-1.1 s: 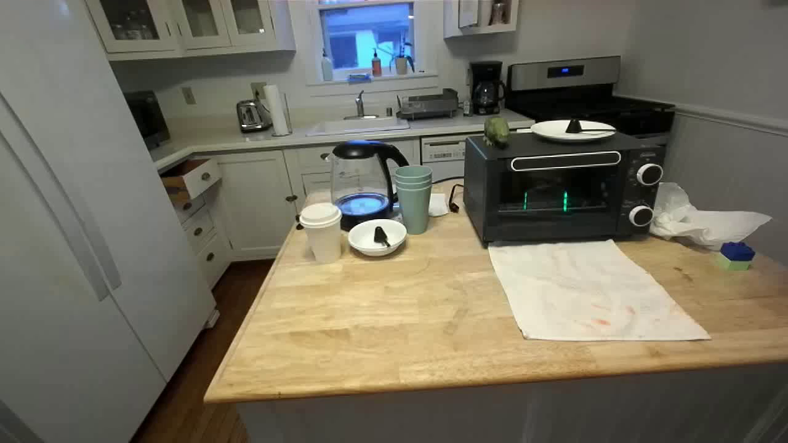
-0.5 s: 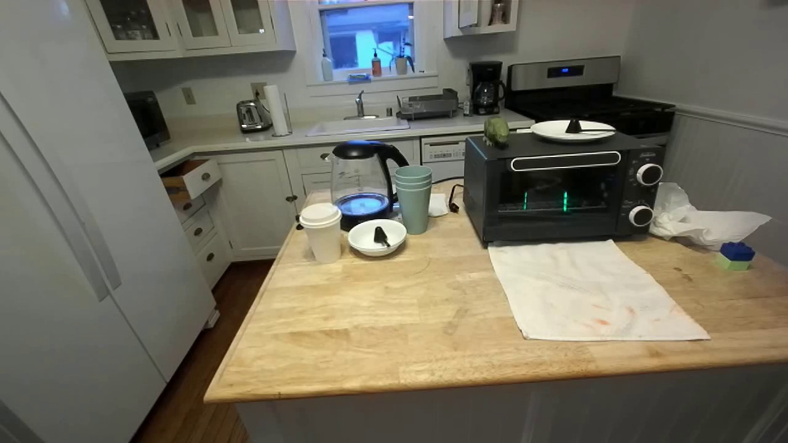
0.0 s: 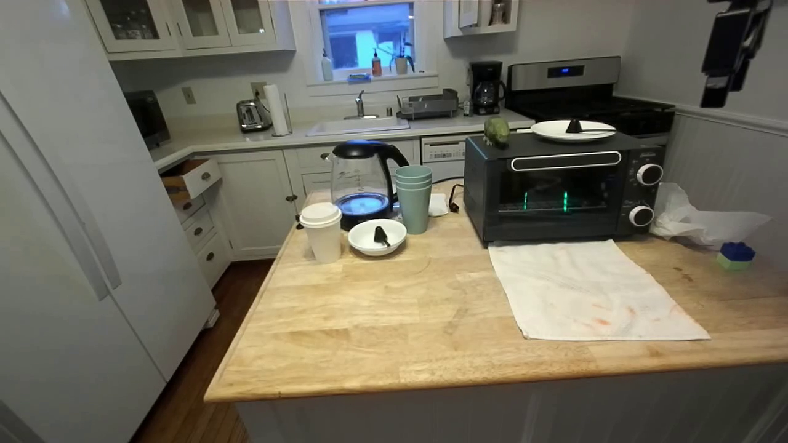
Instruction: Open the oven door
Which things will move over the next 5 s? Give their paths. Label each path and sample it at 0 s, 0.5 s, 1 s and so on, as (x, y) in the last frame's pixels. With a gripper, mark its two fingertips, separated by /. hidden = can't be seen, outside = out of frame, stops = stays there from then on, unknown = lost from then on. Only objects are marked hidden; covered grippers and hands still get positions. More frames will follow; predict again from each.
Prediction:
gripper: (726, 90)/(709, 106) (627, 96)/(626, 117) (584, 105)/(594, 126) (584, 105)/(594, 126) (570, 130)/(579, 153) (560, 151)/(567, 176) (557, 155)/(564, 179) (554, 153)/(562, 178) (553, 152)/(562, 178) (554, 163)/(562, 188) (559, 175)/(564, 196)

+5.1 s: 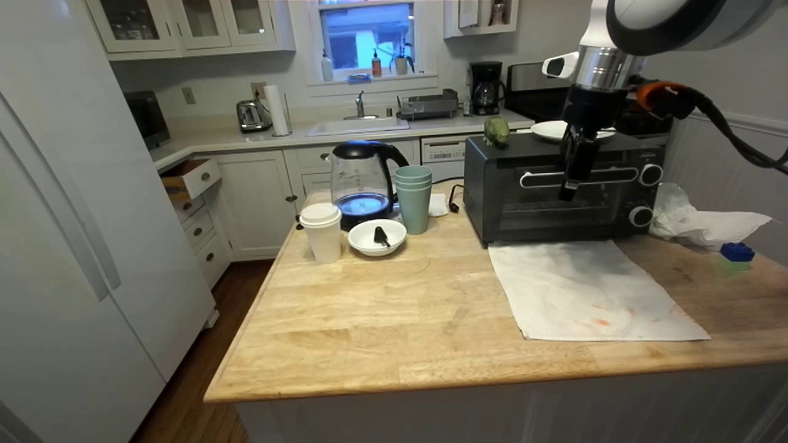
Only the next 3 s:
toaster oven door: (565, 197) (570, 215) (575, 234) (580, 252) stops
gripper: (560, 177)/(564, 198) (566, 197)/(566, 215) (579, 215)/(579, 233) (590, 228)/(591, 246) (600, 217)/(591, 231) (646, 182)/(613, 190) (686, 139)/(634, 146)

